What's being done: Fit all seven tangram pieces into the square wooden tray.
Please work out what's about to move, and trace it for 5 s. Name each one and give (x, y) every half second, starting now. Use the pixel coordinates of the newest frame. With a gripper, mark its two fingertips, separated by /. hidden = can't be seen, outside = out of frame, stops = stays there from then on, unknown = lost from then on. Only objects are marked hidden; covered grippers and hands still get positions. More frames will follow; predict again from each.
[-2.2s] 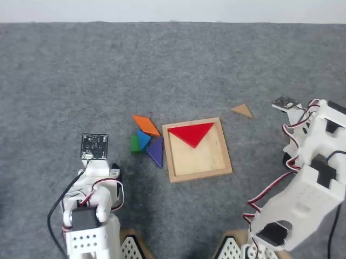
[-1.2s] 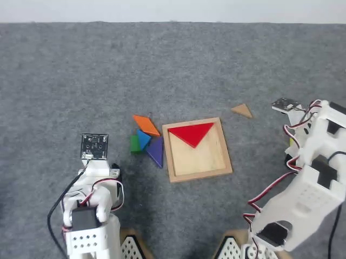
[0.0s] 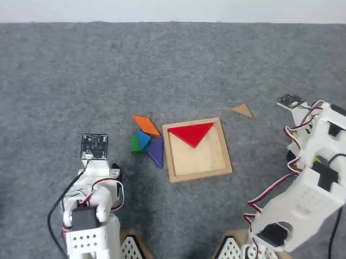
yellow triangle: (304, 155) (303, 167) (303, 170) (303, 170) (304, 170) (310, 169) (318, 169) (318, 169) (318, 169) (319, 168) (321, 169)
right gripper: (291, 158)/(311, 162) (291, 161)/(311, 164) (298, 168)/(317, 172) (300, 168)/(319, 175) (301, 168)/(321, 177) (310, 164)/(329, 173) (323, 162)/(341, 170) (321, 170)/(337, 178) (314, 169)/(330, 178) (314, 169)/(330, 177) (314, 166)/(330, 173)

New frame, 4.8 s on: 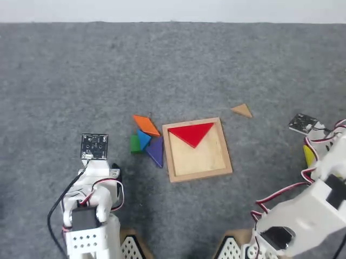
yellow triangle: (320, 168) (323, 171) (323, 172) (324, 172) (326, 168) (327, 162) (290, 151) (225, 143) (206, 146) (187, 149) (191, 147)
right gripper: (316, 168)/(331, 176) (312, 163)/(330, 168) (318, 173)/(333, 172) (322, 177)/(335, 172) (322, 171)/(334, 169) (319, 163)/(332, 164) (278, 152)/(293, 151) (214, 145)/(228, 141) (200, 151)/(209, 143) (187, 157)/(190, 145) (184, 157)/(192, 146)

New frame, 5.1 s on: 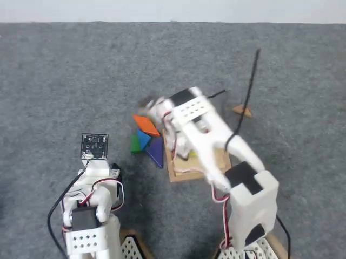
yellow triangle: (195, 146) (215, 145) (215, 147) (215, 145) (215, 145) (215, 145) (213, 144) (213, 144) (213, 144) (211, 146) (209, 148)
right gripper: (185, 156)/(195, 146) (197, 145)/(214, 140) (198, 151)/(215, 145) (197, 144)/(215, 142) (200, 145)/(217, 142) (216, 143)/(231, 141) (203, 140)/(218, 138) (199, 140)/(215, 138) (219, 138)/(234, 137) (221, 145)/(235, 144) (210, 156)/(224, 153)

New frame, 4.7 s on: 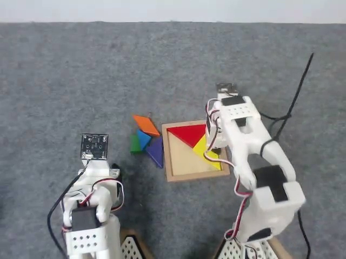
yellow triangle: (209, 148) (210, 147) (212, 145) (217, 140) (218, 136) (218, 136) (216, 137) (209, 144) stops
square wooden tray: (195, 150) (195, 150) (197, 149) (202, 145) (204, 144) (204, 144) (202, 144) (194, 145) stops
red triangle: (191, 133) (191, 133) (192, 132) (195, 130) (196, 128) (196, 128) (195, 128) (192, 128) stops
left gripper: (111, 175)/(117, 174) (111, 175)/(117, 174) (111, 175)/(117, 174) (111, 175)/(117, 174) (111, 175)/(117, 174) (111, 175)/(117, 175) (111, 175)/(117, 175) (106, 173)/(115, 175) (94, 154)/(110, 160) (117, 107)/(142, 111) (134, 118)/(156, 119)
right gripper: (217, 151)/(231, 148) (206, 160)/(219, 156) (203, 159)/(216, 155) (220, 148)/(232, 145) (241, 141)/(253, 139) (250, 139)/(261, 137) (242, 148)/(252, 145) (235, 167)/(246, 165) (251, 172)/(261, 171) stops

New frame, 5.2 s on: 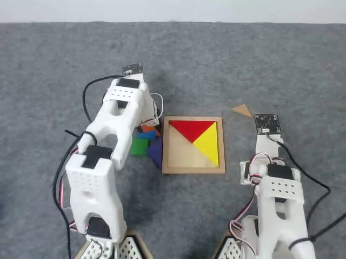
orange parallelogram: (147, 125) (124, 115) (122, 121) (119, 126) (119, 127) (120, 128) (120, 128) (120, 129) (120, 129) (118, 128) (116, 127)
left gripper: (136, 124)/(157, 126) (117, 111)/(134, 112) (103, 108)/(121, 114) (89, 105)/(109, 116) (100, 118)/(117, 129) (109, 121)/(127, 133) (111, 122)/(128, 134) (110, 123)/(127, 134) (110, 123)/(126, 135) stops

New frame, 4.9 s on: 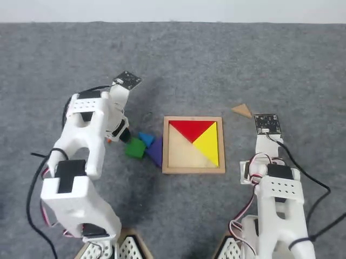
orange parallelogram: (116, 128) (115, 126) (115, 120) (115, 116) (115, 116) (115, 114) (116, 118) (117, 129) (111, 134) (112, 132) (112, 130)
left gripper: (110, 126)/(126, 138) (108, 126)/(122, 135) (102, 120)/(113, 129) (102, 114)/(112, 123) (108, 109)/(121, 119) (109, 109)/(119, 118) (111, 114)/(118, 123) (112, 121)/(120, 129) (111, 117)/(121, 126) (103, 122)/(113, 128) (104, 122)/(115, 128)

